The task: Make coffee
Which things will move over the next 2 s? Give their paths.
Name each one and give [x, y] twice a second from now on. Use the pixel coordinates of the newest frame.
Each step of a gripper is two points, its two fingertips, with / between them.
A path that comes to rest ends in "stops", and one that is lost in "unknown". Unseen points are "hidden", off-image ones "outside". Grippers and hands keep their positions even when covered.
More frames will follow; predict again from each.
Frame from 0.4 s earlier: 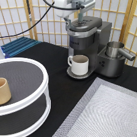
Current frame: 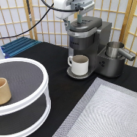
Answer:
robot gripper: [68, 30]/[80, 23] [67, 30]/[79, 23] [65, 30]/[77, 23] [57, 19]/[71, 13] [45, 35]/[61, 27]

